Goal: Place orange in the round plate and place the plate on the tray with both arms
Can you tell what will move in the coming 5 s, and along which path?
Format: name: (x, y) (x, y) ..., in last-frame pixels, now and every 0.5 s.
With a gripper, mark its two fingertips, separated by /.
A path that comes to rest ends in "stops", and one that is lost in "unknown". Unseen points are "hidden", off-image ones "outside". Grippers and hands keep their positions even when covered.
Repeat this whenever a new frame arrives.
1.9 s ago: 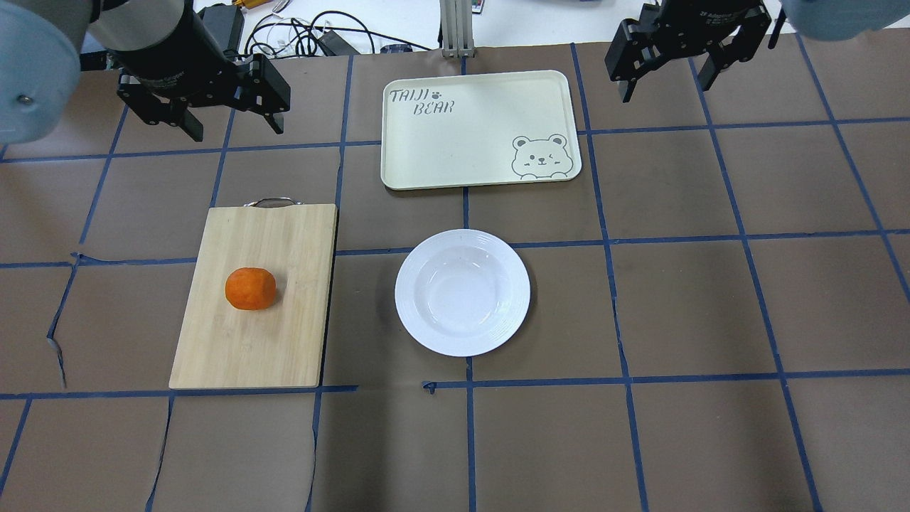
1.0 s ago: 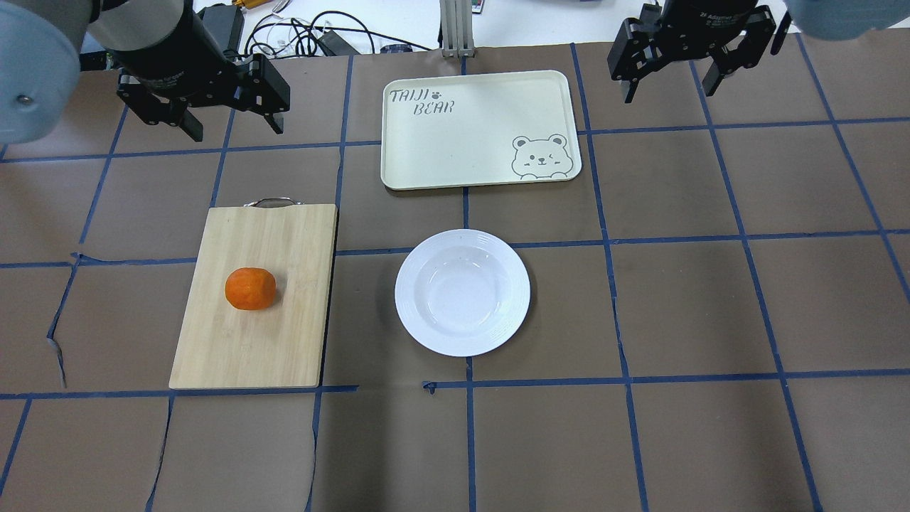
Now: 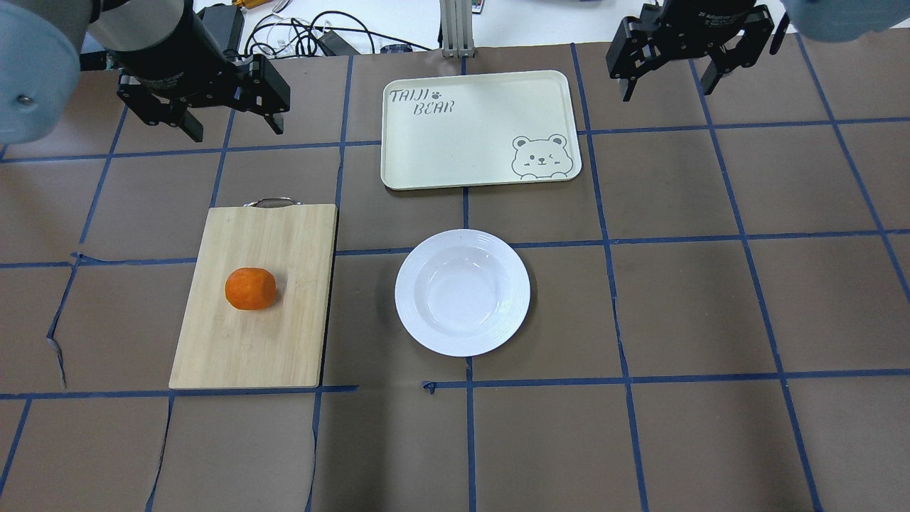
orange: (250, 289) (250, 289) (250, 289) (250, 289) (250, 289) (250, 289) (251, 285) (253, 279) (323, 275) (403, 270) (448, 287)
robot's left gripper: (201, 137)/(276, 130) (201, 138)/(276, 130) (201, 138)/(276, 130) (198, 139)/(273, 132) (170, 202)/(239, 193) (197, 266)/(253, 260) (223, 288)/(274, 285) (235, 283)/(272, 282) (290, 250)/(328, 247) (383, 269)/(424, 266) (435, 289)/(474, 286)

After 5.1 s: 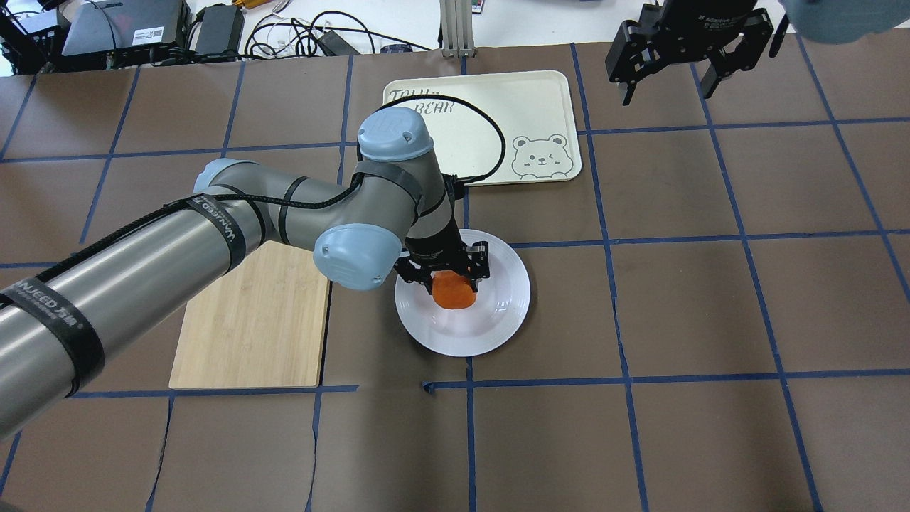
orange: (454, 289) (465, 285) (466, 284) (466, 284) (466, 284) (464, 284) (458, 283) (464, 245) (467, 165) (475, 114) (469, 104)
white round plate: (462, 292) (462, 292) (462, 292) (462, 292) (462, 292) (462, 292) (455, 292) (458, 252) (463, 172) (473, 121) (476, 113)
robot's left gripper: (436, 288)/(475, 285) (400, 245)/(455, 238) (289, 176)/(355, 172) (244, 130)/(317, 127) (234, 135)/(307, 129) stops
robot's right gripper: (626, 100)/(700, 95) (617, 110)/(689, 107) (586, 142)/(648, 151) (534, 218)/(582, 234) (505, 279)/(547, 295) (490, 290)/(529, 307) (492, 291)/(508, 299) (497, 272)/(500, 274) (502, 184)/(505, 186) (508, 127)/(511, 129) (512, 117)/(520, 123)

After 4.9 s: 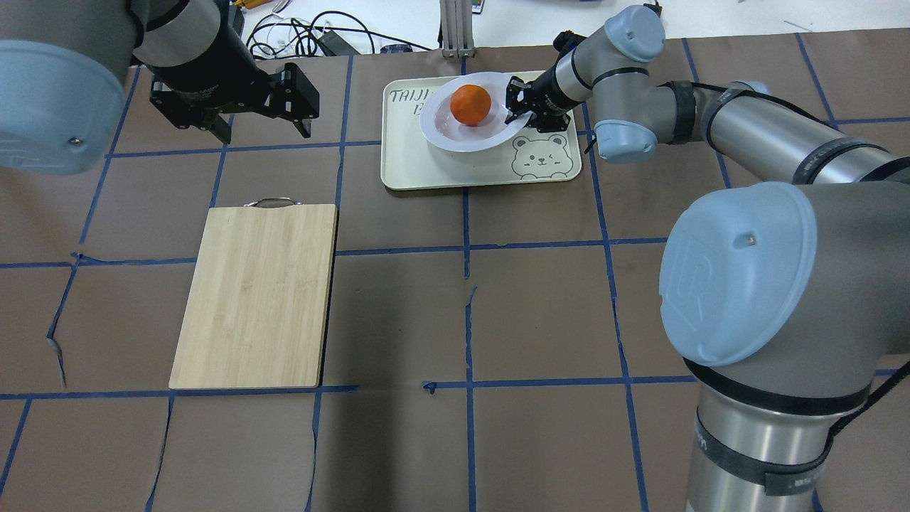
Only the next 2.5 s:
robot's right gripper: (511, 119)/(516, 123) (543, 95)/(574, 114) (596, 71)/(647, 79) (607, 68)/(675, 63) (621, 115)/(696, 105) (620, 103)/(693, 96)

